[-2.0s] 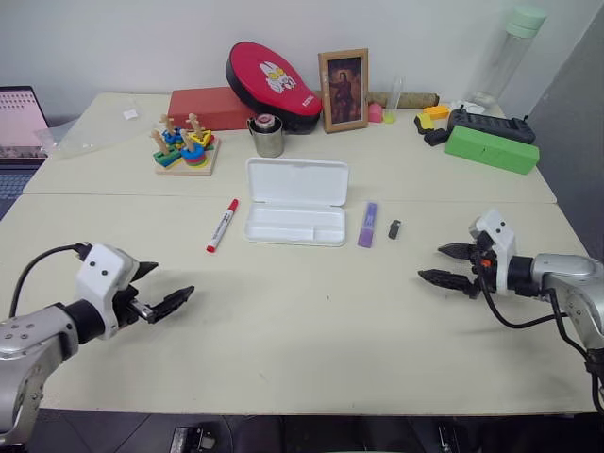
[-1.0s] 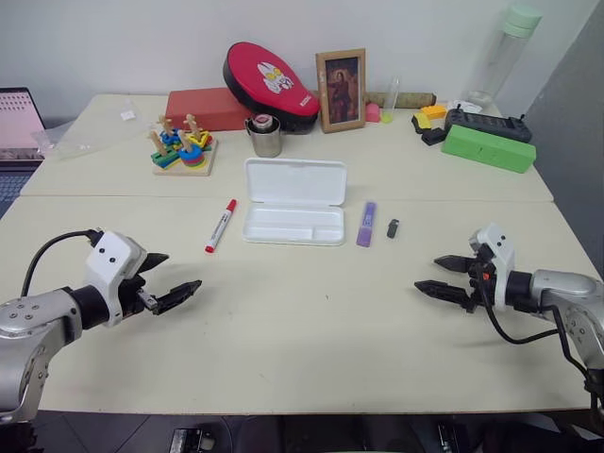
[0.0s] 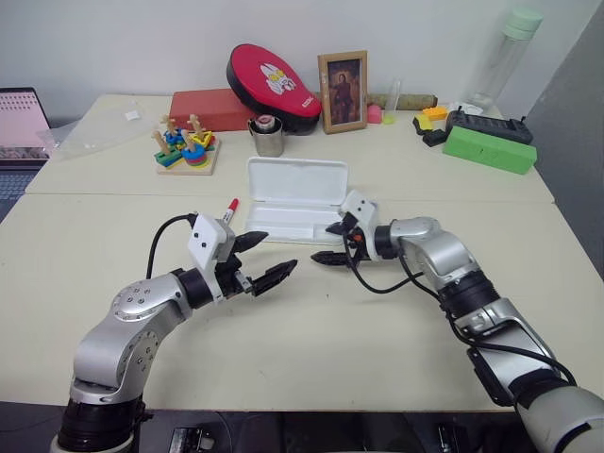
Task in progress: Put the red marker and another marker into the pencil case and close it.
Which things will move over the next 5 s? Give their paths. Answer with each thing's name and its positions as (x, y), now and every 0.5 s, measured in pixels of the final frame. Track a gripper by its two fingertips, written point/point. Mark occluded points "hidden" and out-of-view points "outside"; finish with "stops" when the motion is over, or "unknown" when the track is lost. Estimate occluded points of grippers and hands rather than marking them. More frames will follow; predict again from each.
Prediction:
white plastic pencil case: (295, 202) (293, 219) (290, 236) (288, 250) stops
red marker: (221, 226) (221, 226) (221, 226) (221, 226) (221, 226) (222, 225) (230, 226) (255, 236) (281, 247) (291, 259) (289, 267)
left gripper: (269, 234)/(297, 260) (265, 234)/(294, 260) (260, 235)/(291, 259) (253, 241)/(285, 264) (173, 233)/(212, 245) (202, 235)/(234, 244) (219, 231)/(237, 237) (242, 237)/(254, 245) (265, 244)/(270, 254) (279, 250)/(280, 265) (286, 243)/(286, 274)
right gripper: (325, 229)/(311, 257) (319, 251)/(310, 271) (313, 272)/(308, 285) (308, 289)/(307, 296) (308, 224)/(300, 257) (308, 178)/(291, 218) (315, 174)/(298, 213) (334, 175)/(318, 214) (352, 175)/(339, 215) (365, 179)/(349, 218) (380, 193)/(357, 222)

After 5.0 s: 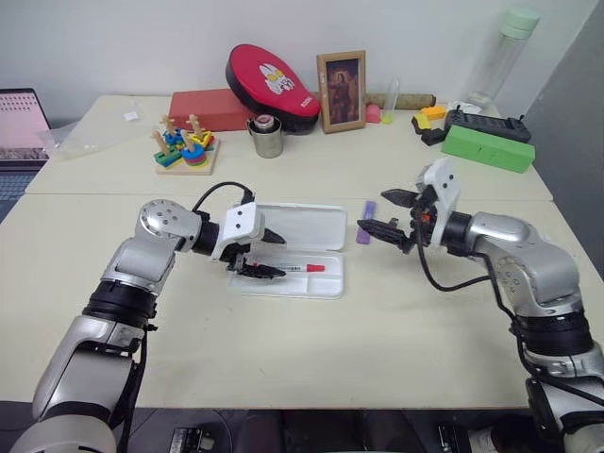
flat purple marker: (366, 225) (366, 225) (364, 222) (378, 198) (286, 210) (271, 275) (271, 283) stops
small black nail clipper: (393, 228) hidden hidden hidden hidden (393, 228) (393, 228) (395, 228) (398, 227) (396, 226) (344, 219)
left gripper: (286, 243)/(286, 274) (323, 176)/(349, 213) (317, 168)/(347, 200) (302, 163)/(333, 195) (210, 254)/(235, 293) (192, 287)/(221, 327) (192, 277)/(225, 317) (252, 235)/(283, 274) (311, 193)/(340, 230) (321, 184)/(349, 221) (291, 217)/(310, 259)
right gripper: (380, 193)/(357, 222) (382, 217)/(351, 227) (371, 224)/(356, 228) (383, 201)/(372, 206) (302, 209)/(293, 227) (277, 268)/(271, 286) (270, 261)/(263, 296) (333, 244)/(316, 266) (395, 226)/(368, 235) (400, 223)/(388, 226) (342, 213)/(337, 222)

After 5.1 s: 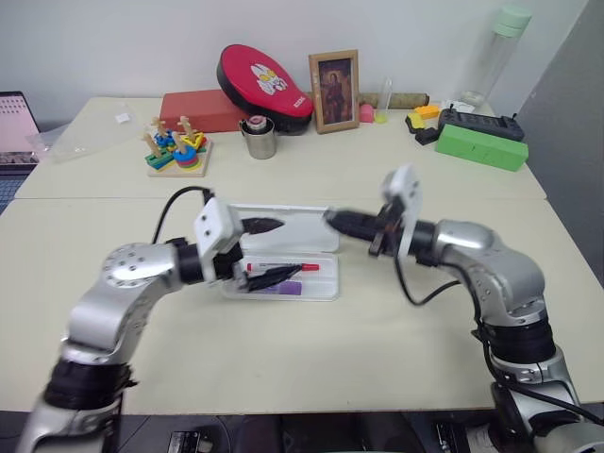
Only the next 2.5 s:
small black nail clipper: (333, 218) (315, 284) stops
left gripper: (285, 224)/(302, 267) (265, 239)/(282, 283) (269, 239)/(287, 282) (248, 231)/(273, 271) (191, 205)/(229, 233) (184, 206)/(224, 235)
right gripper: (330, 211)/(327, 221) (311, 279)/(307, 291) (312, 271)/(305, 296) (310, 234)/(298, 269) (293, 176)/(290, 181) (292, 199)/(290, 204)

